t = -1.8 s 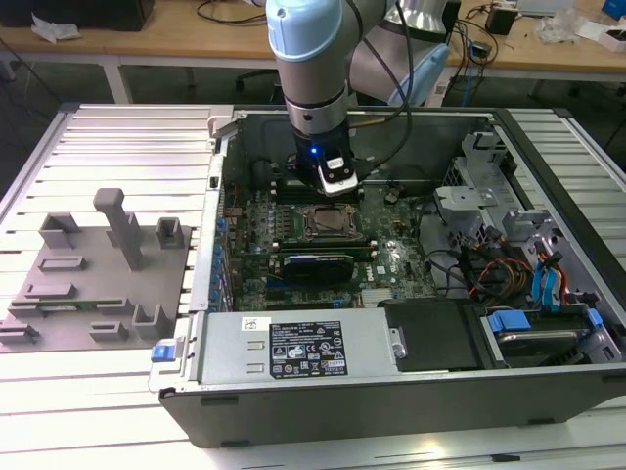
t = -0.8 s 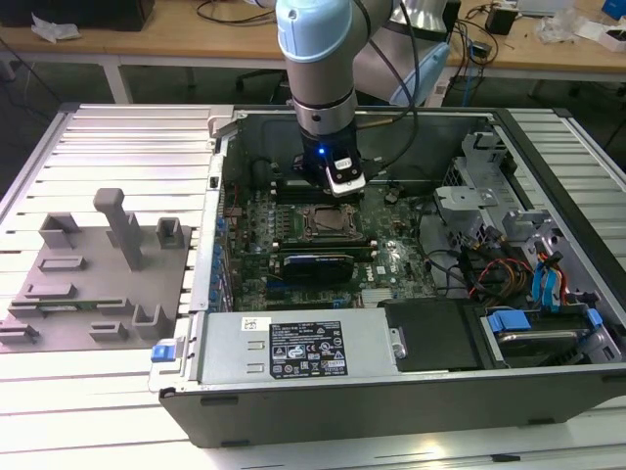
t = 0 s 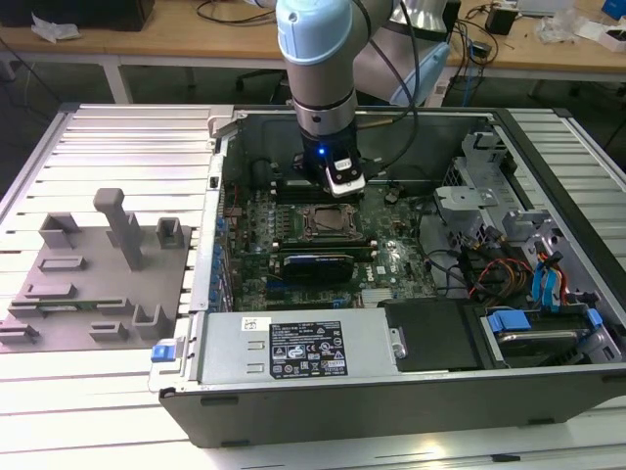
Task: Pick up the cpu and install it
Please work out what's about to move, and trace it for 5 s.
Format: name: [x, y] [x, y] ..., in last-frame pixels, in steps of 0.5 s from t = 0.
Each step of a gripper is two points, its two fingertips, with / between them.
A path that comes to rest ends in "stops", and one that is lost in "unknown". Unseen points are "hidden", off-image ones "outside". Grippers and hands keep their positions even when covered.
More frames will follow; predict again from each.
gripper: [337, 200]/[337, 200] [338, 197]/[338, 197] [338, 200]/[338, 200] [334, 207]/[334, 207] [335, 214]/[334, 214] [335, 220]/[335, 220] [336, 217]/[335, 217] [337, 210]/[336, 210] [337, 207]/[337, 207] [332, 208]/[332, 208] [332, 209]/[331, 209]

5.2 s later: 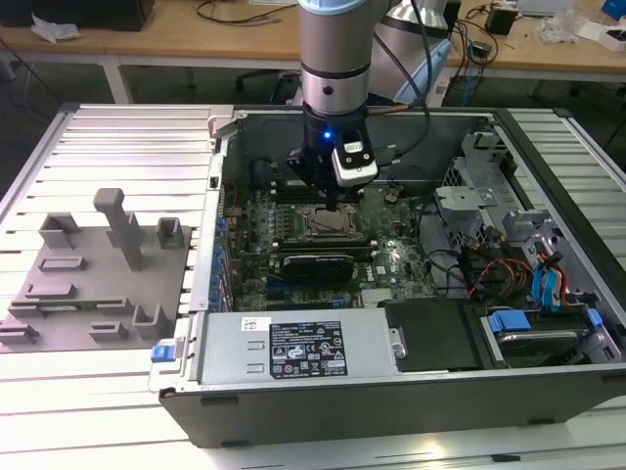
gripper: [332, 209]/[332, 209] [332, 209]/[332, 209] [332, 209]/[332, 209] [333, 211]/[332, 211] [333, 215]/[333, 214] [334, 222]/[334, 222] [333, 227]/[332, 227] [327, 231]/[326, 230] [321, 236]/[321, 236] [318, 239]/[318, 239] [314, 240]/[313, 240]

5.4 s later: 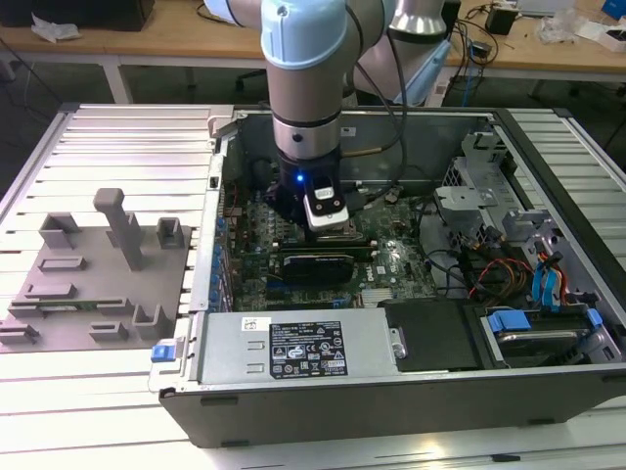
gripper: [312, 242]/[312, 242] [310, 242]/[310, 242] [307, 241]/[307, 241] [307, 238]/[307, 238] [307, 236]/[307, 236] [308, 229]/[307, 229] [308, 224]/[308, 224] [309, 219]/[308, 219] [309, 213]/[309, 213] [315, 211]/[315, 211] [320, 212]/[320, 212]

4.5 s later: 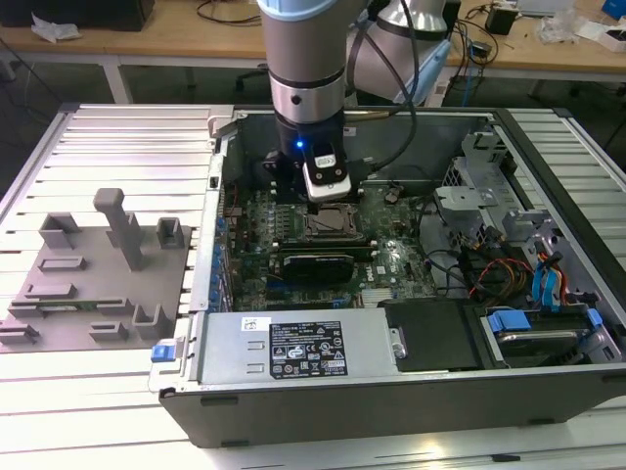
gripper: [315, 211]/[315, 211] [320, 212]/[320, 212] [320, 216]/[319, 216] [321, 221]/[320, 220] [320, 224]/[320, 224] [318, 228]/[318, 228] [311, 238]/[311, 238] [310, 238]/[309, 238] [309, 237]/[308, 237] [307, 236]/[307, 236] [303, 236]/[302, 236]

